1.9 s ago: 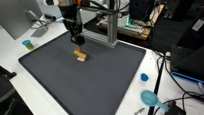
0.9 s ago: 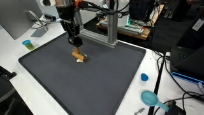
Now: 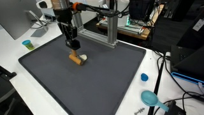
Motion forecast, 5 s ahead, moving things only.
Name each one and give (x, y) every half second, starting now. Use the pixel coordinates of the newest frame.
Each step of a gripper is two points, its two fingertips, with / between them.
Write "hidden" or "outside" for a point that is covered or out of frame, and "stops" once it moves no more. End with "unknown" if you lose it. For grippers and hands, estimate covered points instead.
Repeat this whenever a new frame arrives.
wooden roller with black grip block: (75, 52) (75, 44) (79, 48) (81, 49) (83, 48) (82, 47) (80, 43) (75, 36) (78, 42) (80, 46) (80, 47)
gripper: (69, 41)/(74, 43) (70, 31)/(75, 33) (74, 37)/(79, 39) (76, 38)/(80, 40) (77, 38)/(82, 40) (77, 38)/(82, 40) (74, 31)/(80, 32) (68, 22)/(75, 21) (70, 35)/(78, 32) (73, 38)/(80, 35) (74, 40)/(81, 38)

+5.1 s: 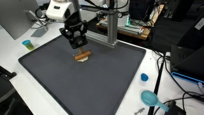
wooden roller with black grip block: (81, 48) (81, 51) (82, 53) (81, 53) (80, 51) (80, 47) (77, 43) (74, 42) (78, 48) (79, 50) (79, 49)
gripper: (75, 42)/(82, 39) (77, 46)/(83, 43) (77, 48)/(84, 46) (75, 46)/(82, 44) (74, 45)/(82, 43) (75, 43)/(81, 41) (73, 40)/(80, 38) (66, 35)/(74, 34) (70, 42)/(78, 41) (72, 45)/(79, 43) (72, 44)/(79, 43)

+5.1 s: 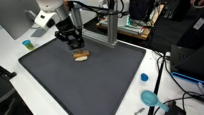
wooden roller with black grip block: (79, 49) (79, 48) (79, 47) (78, 46) (78, 48) (79, 50) (79, 53) (82, 57) (79, 56) (77, 53) (77, 50)
gripper: (72, 44)/(79, 43) (72, 43)/(79, 42) (71, 38)/(78, 36) (71, 40)/(78, 39) (72, 44)/(79, 43) (72, 47)/(79, 45) (74, 49)/(81, 46) (76, 53)/(84, 50) (76, 55)/(84, 51) (67, 35)/(76, 33) (69, 38)/(78, 38)

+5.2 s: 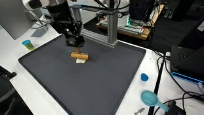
wooden roller with black grip block: (77, 48) (79, 49) (81, 49) (83, 49) (81, 47) (76, 46) (76, 49) (78, 50) (77, 52) (77, 54) (75, 59)
gripper: (69, 39)/(77, 40) (69, 40)/(75, 42) (73, 44)/(79, 46) (75, 44)/(81, 45) (73, 40)/(79, 42) (66, 38)/(73, 39) (70, 43)/(76, 44) (70, 44)/(76, 45) (70, 46)/(76, 47) (69, 48)/(76, 49) (67, 54)/(75, 54)

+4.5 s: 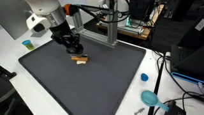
wooden roller with black grip block: (77, 54) (75, 59) (70, 57) (82, 36) (91, 27) (92, 24) (96, 17) (99, 14) stops
gripper: (69, 48)/(76, 49) (67, 53)/(75, 54) (62, 47)/(70, 49) (75, 22)/(83, 24) (86, 13)/(93, 15) (87, 13)/(94, 15) outside (95, 4)/(101, 4) (97, 3)/(103, 4) outside/(102, 1) (97, 2)/(103, 2)

